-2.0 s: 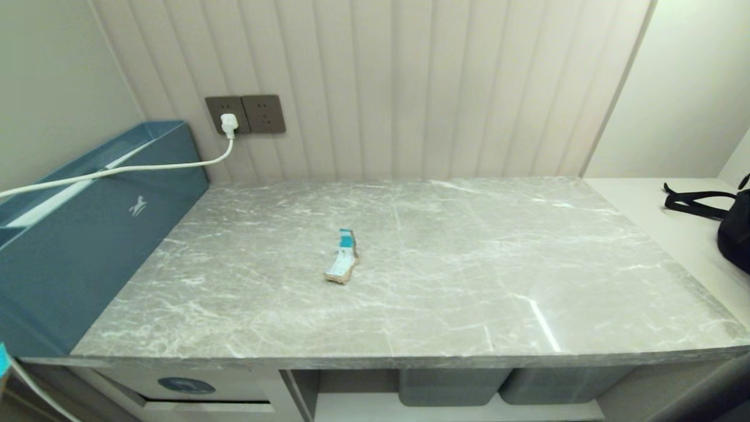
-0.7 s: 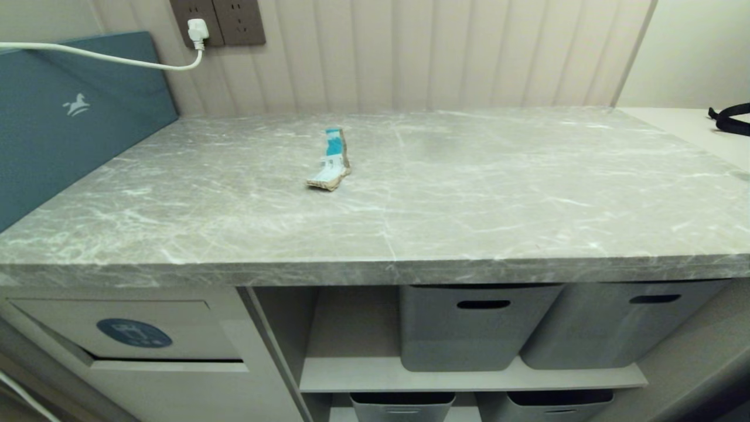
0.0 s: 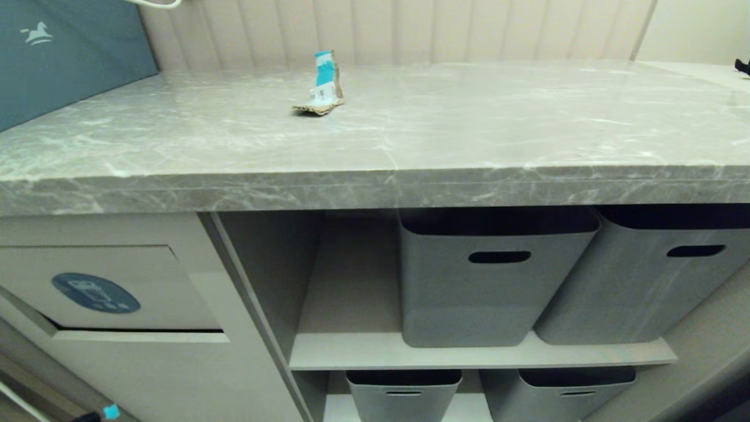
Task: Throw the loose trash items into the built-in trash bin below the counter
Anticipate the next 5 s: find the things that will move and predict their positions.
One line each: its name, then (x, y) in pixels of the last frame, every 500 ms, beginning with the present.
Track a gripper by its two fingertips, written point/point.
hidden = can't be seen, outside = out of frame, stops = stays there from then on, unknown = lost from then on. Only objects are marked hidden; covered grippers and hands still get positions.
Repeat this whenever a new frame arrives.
small teal cardboard scrap: (111, 418) (103, 406) (105, 404) (98, 401) (82, 388) (73, 361) (97, 341) (120, 332) (132, 323) (138, 314) (140, 307)
trash bin flap with blue sticker: (101, 290) (100, 287) (100, 287) (100, 287) (100, 287) (100, 287) (100, 287) (101, 285) (103, 281) (106, 276) (108, 273)
robot's left gripper: (106, 421)/(108, 421) (103, 398)/(105, 398) (110, 389)/(112, 390) (116, 394)/(118, 394) (92, 381)/(94, 381) (82, 356)/(84, 356) (104, 328)/(105, 328) (140, 324)/(142, 324) (150, 300)/(151, 301) (151, 298)/(153, 298) (152, 290)/(154, 290)

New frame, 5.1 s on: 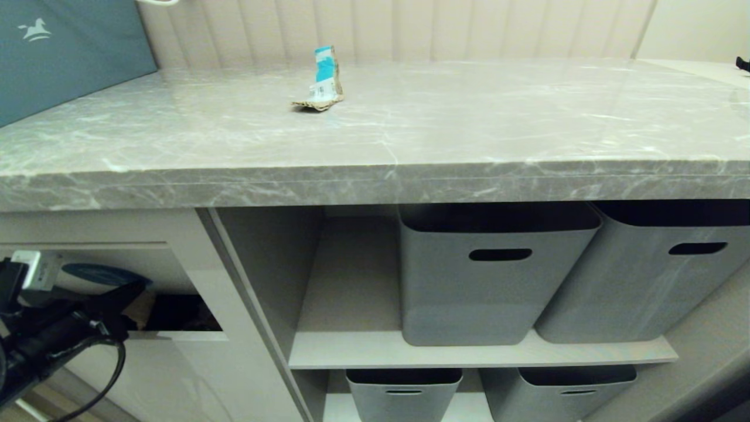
trash bin flap with blue sticker: (109, 272) (111, 270) (113, 268) (115, 266) (115, 265) (115, 266) (97, 288) stops
robot's left gripper: (153, 289)/(154, 289) (154, 283)/(155, 283) (154, 282)/(156, 282) (140, 276)/(171, 280) (134, 275)/(178, 280) (131, 275)/(179, 279) (124, 311)/(178, 316) (92, 309)/(139, 315) (55, 365)/(57, 365) outside outside

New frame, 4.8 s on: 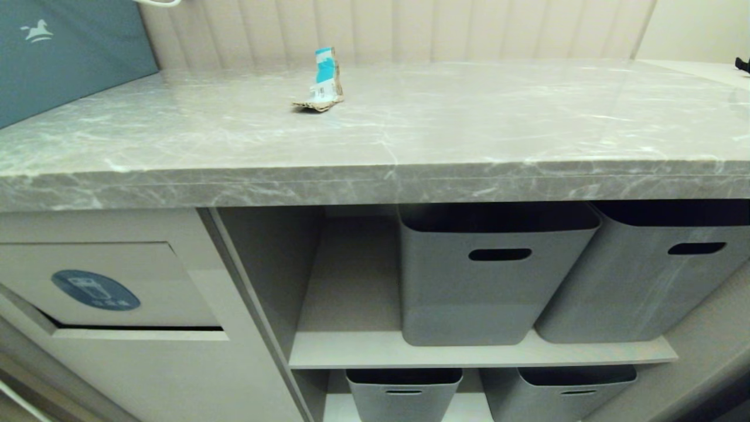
white and teal cardboard strip: (322, 83) (322, 83) (322, 83) (325, 81) (333, 74) (336, 70) (336, 73) (339, 102) (344, 154) (347, 190) (351, 221)
trash bin flap with blue sticker: (100, 287) (100, 287) (100, 287) (106, 279) (130, 253) (142, 240) (143, 242) (155, 262) (178, 292) (194, 315) (209, 335)

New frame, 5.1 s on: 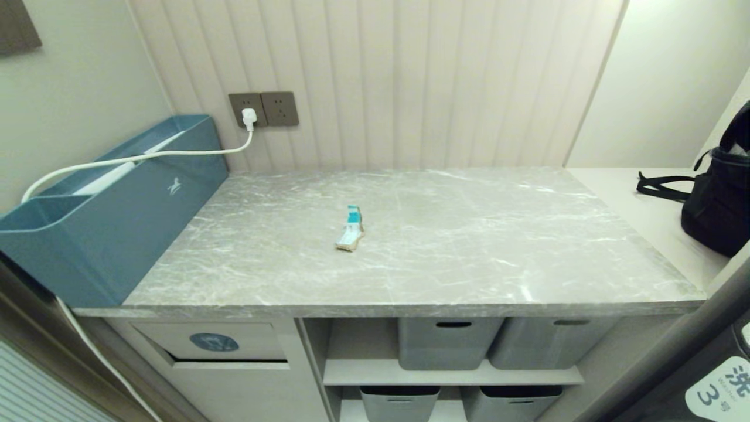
white and teal cardboard strip: (352, 230) (353, 246) (353, 247) (353, 247) (353, 247) (353, 247) (353, 247) (353, 247) (350, 245) (346, 243) (314, 253)
robot's left gripper: outside outside (23, 396)/(25, 397) (185, 285)/(211, 303) (299, 240)/(339, 246) (351, 224)/(394, 225) (337, 229)/(379, 235) (342, 238)/(383, 244) (356, 242)/(372, 245) (362, 238)/(364, 238) (356, 246)/(357, 246)

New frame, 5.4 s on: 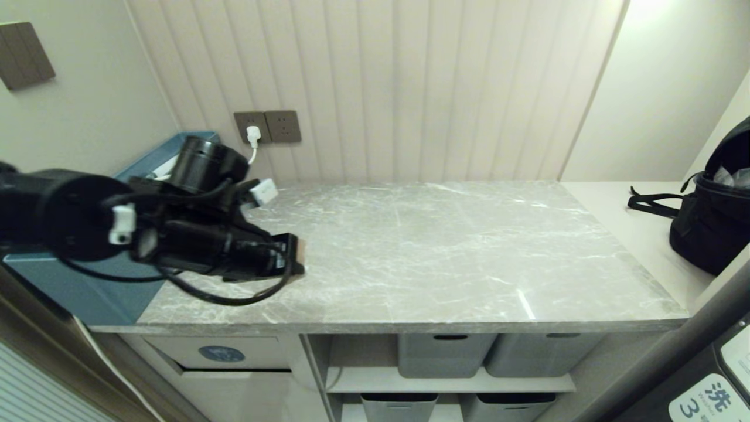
white and teal cardboard strip: (288, 260) (137, 320) (59, 335) (57, 373) (56, 383) (62, 394) (70, 407) (76, 400) (79, 378) (81, 357) (92, 327)
trash bin flap with blue sticker: (220, 352) (220, 352) (220, 352) (220, 352) (218, 349) (209, 337) (199, 321) (183, 300) (164, 274) (146, 248) (141, 240)
robot's left gripper: (307, 276)/(309, 276) (170, 326)/(171, 326) (90, 336)/(92, 336) (90, 384)/(92, 384) (88, 389)/(91, 390) (83, 389)/(86, 390) (97, 418)/(99, 419) (96, 420)/(98, 420) (90, 405)/(92, 405) (104, 369)/(106, 369) (117, 338)/(119, 338)

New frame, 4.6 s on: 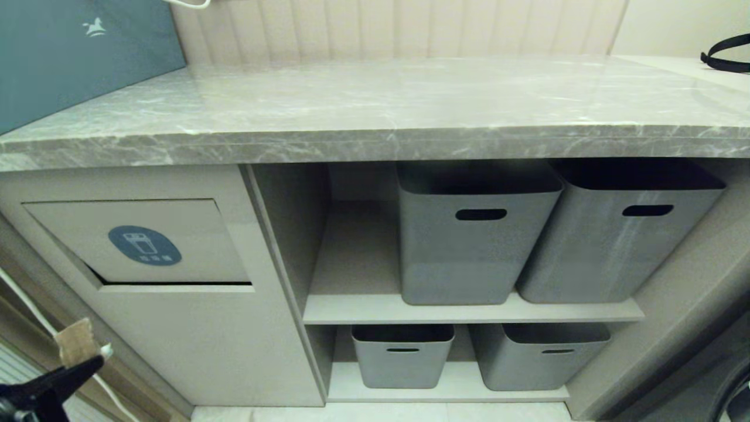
white and teal cardboard strip: (82, 353) (95, 322) (119, 298) (147, 274) (169, 254) (184, 245) hidden hidden hidden hidden hidden
trash bin flap with blue sticker: (142, 243) (141, 240) (141, 240) (141, 240) (145, 231) (151, 222) (150, 223) (147, 228) (142, 235) stops
robot's left gripper: (108, 362)/(110, 362) (119, 332)/(121, 332) (143, 305)/(145, 305) (170, 288)/(171, 288) (191, 255)/(192, 255) (205, 251)/(206, 251) (206, 251)/(207, 250) (193, 244)/(218, 242) (177, 269)/(217, 265) (149, 282)/(182, 278) (117, 335)/(119, 335)

